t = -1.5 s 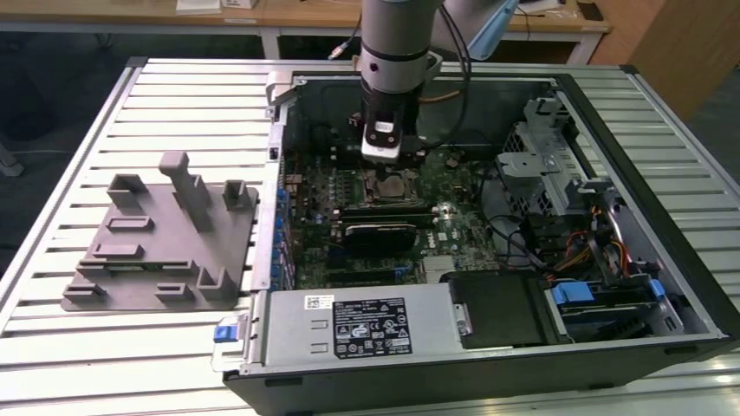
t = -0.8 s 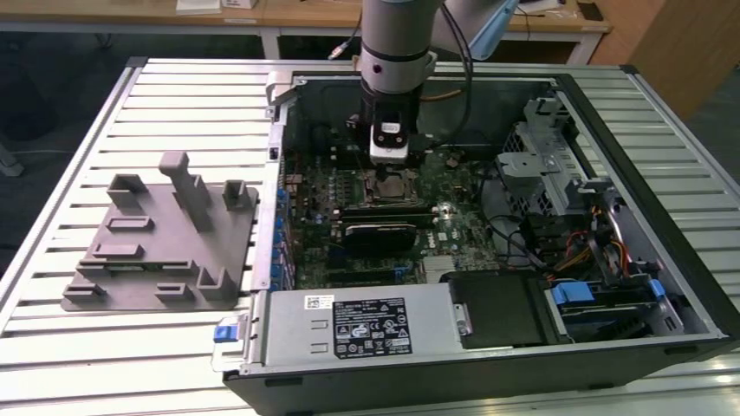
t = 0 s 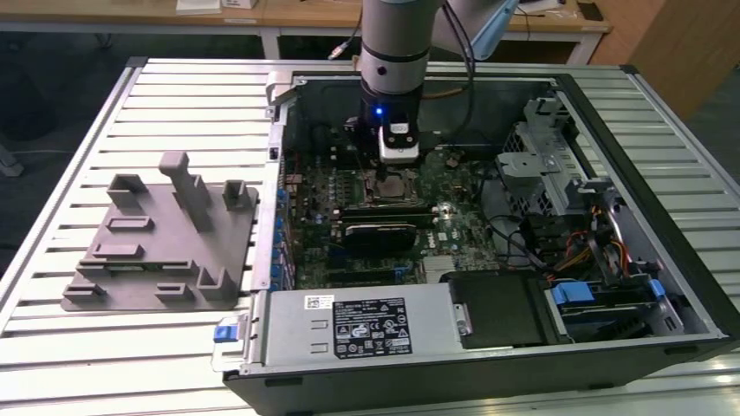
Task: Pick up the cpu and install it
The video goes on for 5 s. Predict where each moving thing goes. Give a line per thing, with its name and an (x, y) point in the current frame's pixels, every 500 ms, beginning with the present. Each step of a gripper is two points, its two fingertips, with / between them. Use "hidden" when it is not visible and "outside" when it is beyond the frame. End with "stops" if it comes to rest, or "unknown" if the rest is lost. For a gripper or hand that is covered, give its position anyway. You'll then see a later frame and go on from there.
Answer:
gripper: (382, 181)/(381, 181) (381, 181)/(381, 181) (381, 181)/(381, 181) (381, 182)/(380, 182) (380, 184)/(380, 184) (377, 186)/(377, 186) (376, 187)/(376, 187) (377, 187)/(377, 187) (375, 188)/(375, 188) stops

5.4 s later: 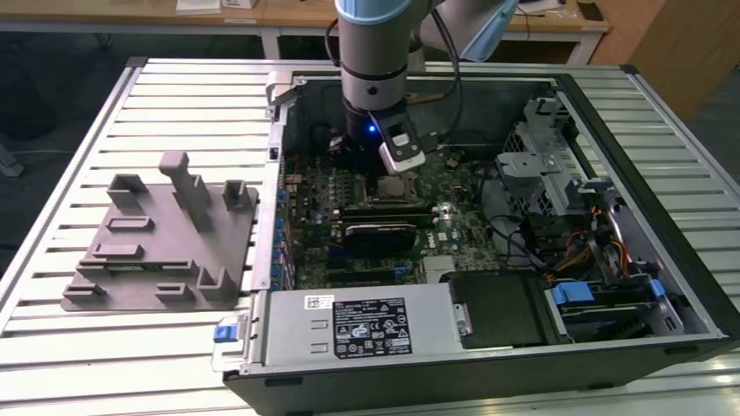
gripper: (372, 192)/(371, 192) (373, 192)/(373, 192) (374, 191)/(374, 191) (374, 188)/(374, 188) (375, 184)/(374, 184) (375, 183)/(375, 183) (381, 183)/(381, 183) (391, 183)/(390, 183) (391, 181)/(391, 181) stops

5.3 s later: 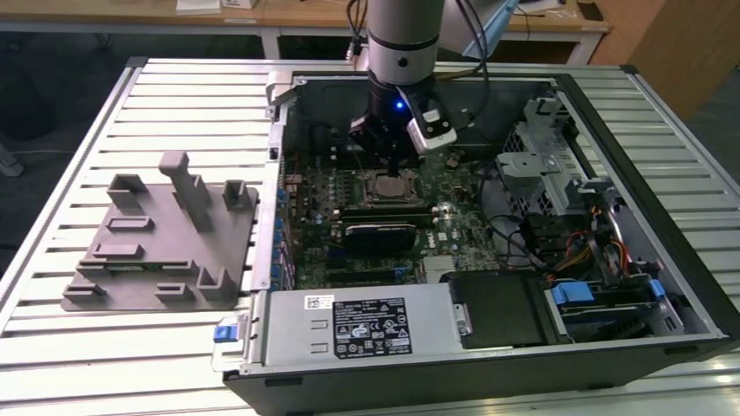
gripper: (392, 177)/(392, 177) (392, 176)/(392, 176) (393, 173)/(392, 173) (393, 171)/(393, 171) (393, 171)/(392, 171) (387, 171)/(386, 171) (377, 171)/(377, 171) (366, 171)/(366, 171) (356, 171)/(356, 171) (354, 165)/(353, 165) (348, 163)/(348, 163)

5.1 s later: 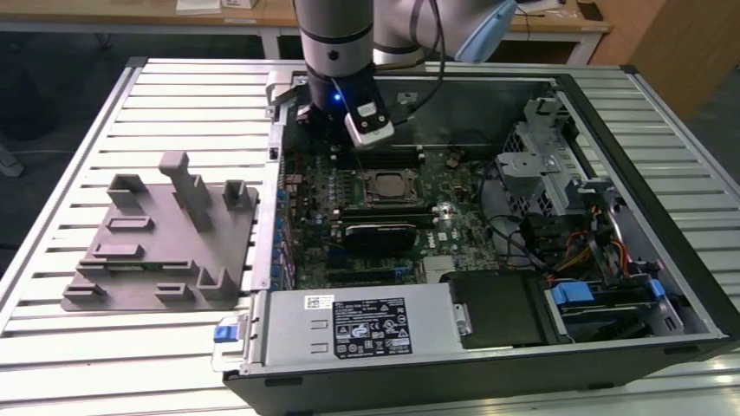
metal CPU socket lever: (356, 156) (356, 156) (356, 156) (357, 155) (363, 155) (371, 155) (376, 158) (380, 161) stops
gripper: (347, 163)/(347, 163) (344, 158)/(343, 158) (343, 152)/(343, 152) (347, 152)/(346, 152) (355, 152)/(355, 152) (364, 152)/(363, 152) (366, 152)/(366, 152) (367, 153)/(366, 153) (368, 157)/(368, 157) (371, 158)/(370, 158) (374, 159)/(373, 159)

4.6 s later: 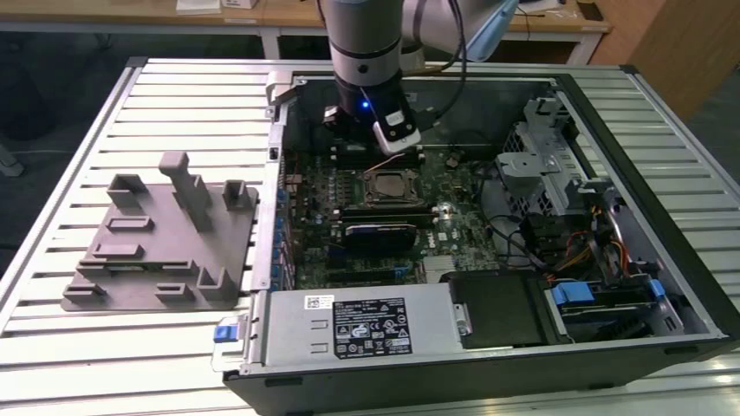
gripper: (371, 158)/(371, 158) (375, 159)/(374, 159) (378, 160)/(378, 160) (381, 161)/(380, 161) (383, 162)/(383, 162) stops

